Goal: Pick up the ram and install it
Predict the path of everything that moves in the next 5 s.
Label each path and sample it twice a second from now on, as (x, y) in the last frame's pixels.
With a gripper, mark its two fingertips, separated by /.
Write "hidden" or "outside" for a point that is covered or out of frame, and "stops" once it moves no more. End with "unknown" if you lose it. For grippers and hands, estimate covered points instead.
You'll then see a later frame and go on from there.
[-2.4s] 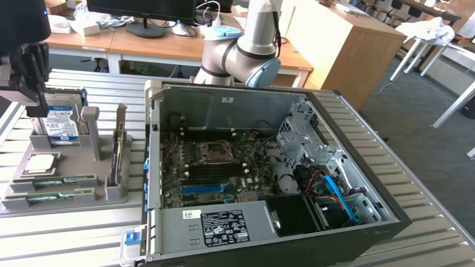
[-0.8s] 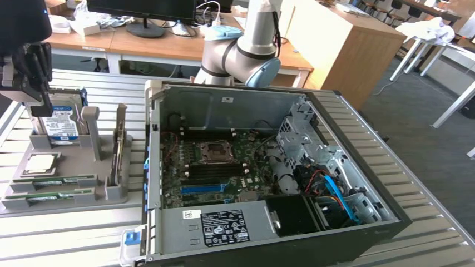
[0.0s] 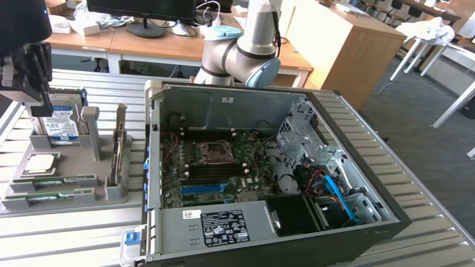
gripper: (45, 114)/(45, 115) (45, 114)/(45, 115) (47, 111)/(44, 118) (48, 109)/(43, 120) (48, 108)/(44, 119) (48, 108)/(43, 119) (47, 108)/(43, 119) (48, 110)/(44, 120) (49, 112)/(44, 123) (50, 115)/(45, 126) (50, 118)/(46, 128)

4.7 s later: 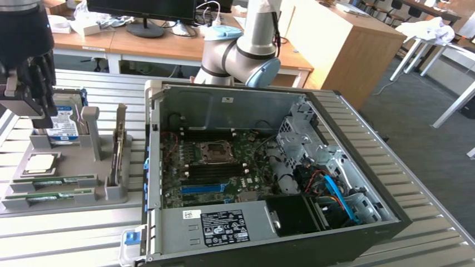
gripper: (50, 116)/(46, 127) (51, 120)/(47, 130) (52, 123)/(48, 133) (53, 126)/(49, 137) (54, 128)/(50, 139) (54, 130)/(50, 140) (55, 131)/(51, 142) (55, 133)/(52, 144) (56, 134)/(52, 145) (56, 136)/(53, 147) (57, 138)/(53, 149)

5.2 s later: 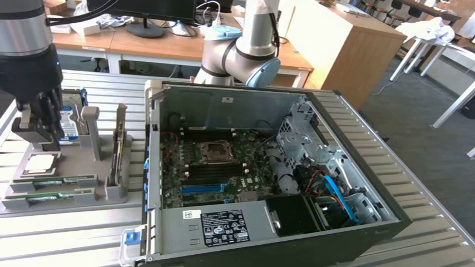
gripper: (57, 139)/(53, 149) (58, 140)/(54, 151) (58, 142)/(55, 153) (59, 144)/(55, 155) (59, 145)/(56, 156) (60, 147)/(56, 158) (60, 148)/(57, 159) (61, 150)/(57, 161) stops

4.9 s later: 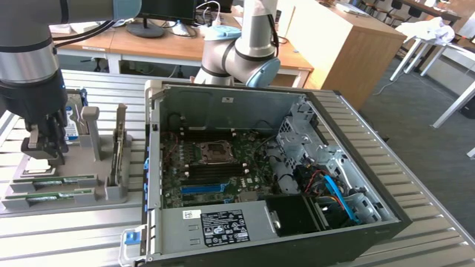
gripper: (61, 153)/(58, 164) (61, 153)/(58, 164) (61, 154)/(57, 165) (59, 156)/(56, 167) (58, 158)/(54, 169) (57, 159)/(53, 170) (57, 159)/(53, 170) (57, 160)/(53, 171) (57, 162)/(54, 173) stops

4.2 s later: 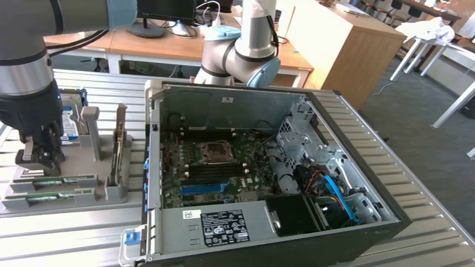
gripper: (58, 162)/(54, 174) (58, 164)/(55, 175) (59, 165)/(55, 176) (59, 166)/(56, 177) (59, 167)/(56, 178) (59, 167)/(56, 178) (58, 168)/(55, 180) (58, 168)/(55, 180) (59, 169)/(55, 181) stops

